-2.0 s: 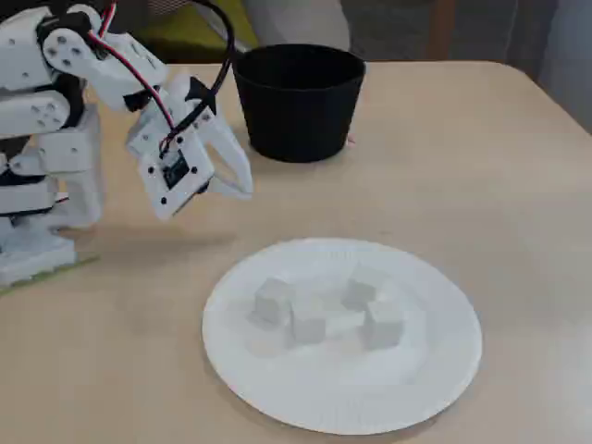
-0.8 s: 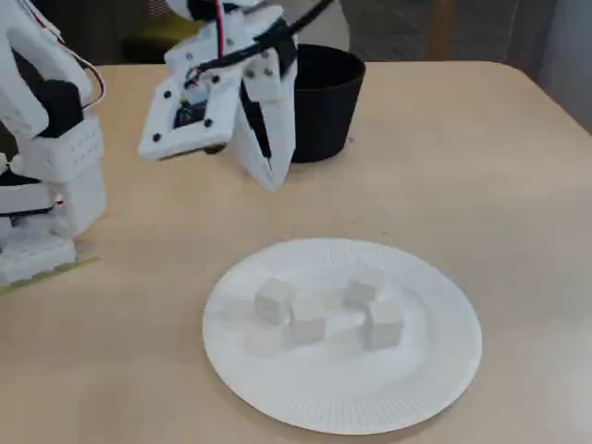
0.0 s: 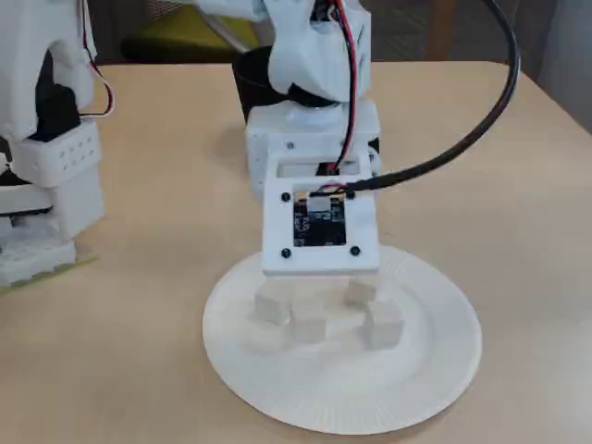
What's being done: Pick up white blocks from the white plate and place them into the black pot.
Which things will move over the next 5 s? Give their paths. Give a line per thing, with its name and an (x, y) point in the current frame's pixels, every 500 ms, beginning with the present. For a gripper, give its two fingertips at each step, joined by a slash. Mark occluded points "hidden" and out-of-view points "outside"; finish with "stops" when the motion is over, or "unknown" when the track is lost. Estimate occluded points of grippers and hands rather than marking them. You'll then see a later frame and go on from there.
white block: (383, 324) (383, 324) (383, 324) hidden (450, 262) hidden (302, 6) (309, 46) (316, 86) hidden hidden
gripper: (311, 274)/(350, 274) (330, 290)/(399, 287) (339, 301)/(410, 299) (363, 328)/(408, 328) (429, 282)/(455, 279) outside (292, 15)/(307, 6) (283, 11)/(295, 1) (300, 25)/(323, 1) (310, 64)/(311, 63) (289, 156)/(289, 156)

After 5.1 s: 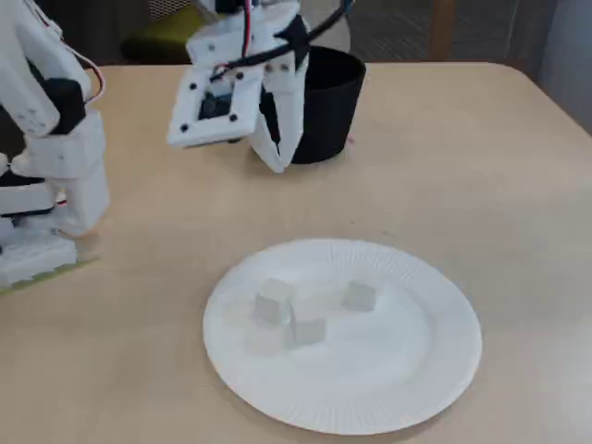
white block: (364, 289) (364, 289) (364, 289) (364, 289) (386, 274) (474, 215) hidden (312, 22) hidden hidden hidden
gripper: (285, 170)/(285, 170) (292, 241)/(360, 247) (305, 259)/(388, 276) (326, 273)/(401, 293) (365, 291)/(385, 296) (504, 166)/(527, 158) outside (304, 41)/(317, 33) (294, 48)/(338, 20) (313, 84)/(313, 84) (241, 211)/(241, 211)

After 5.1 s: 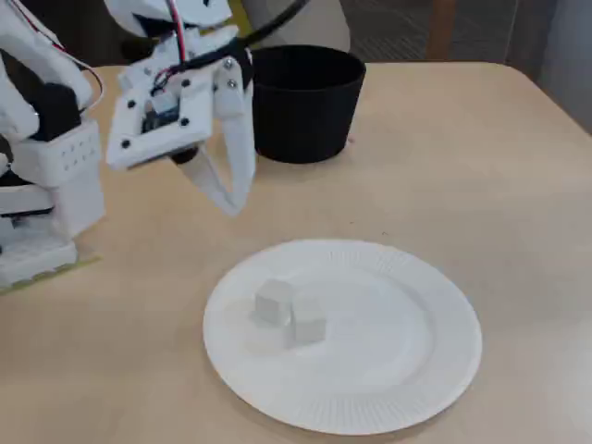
white block: (308, 320) (308, 320) (308, 320) hidden hidden (473, 170) (315, 19) (308, 59) hidden hidden hidden
gripper: (233, 220)/(233, 220) (246, 296)/(247, 296) (276, 308)/(347, 299) (281, 326)/(341, 320) (324, 318)/(347, 315) (459, 59)/(476, 41) (322, 14)/outside (294, 55)/(305, 44) (304, 56)/(321, 39) (294, 182)/(294, 182) (247, 231)/(247, 231)

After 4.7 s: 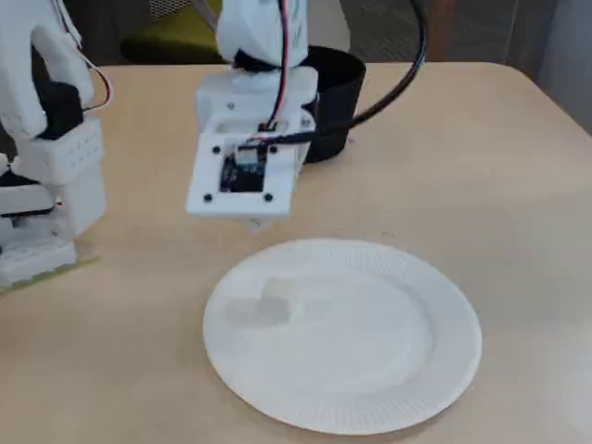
white block: (276, 301) (276, 301) (279, 299) (285, 297) (291, 295) (388, 162) hidden hidden (318, 81) hidden hidden
gripper: (265, 225)/(265, 225) (232, 239)/(234, 239) (226, 276)/(308, 288) (244, 291)/(318, 304) (286, 307)/(307, 309) (388, 179)/(407, 170) outside (310, 32)/(324, 28) (302, 35)/(343, 17) (330, 3)/(331, 3) outside

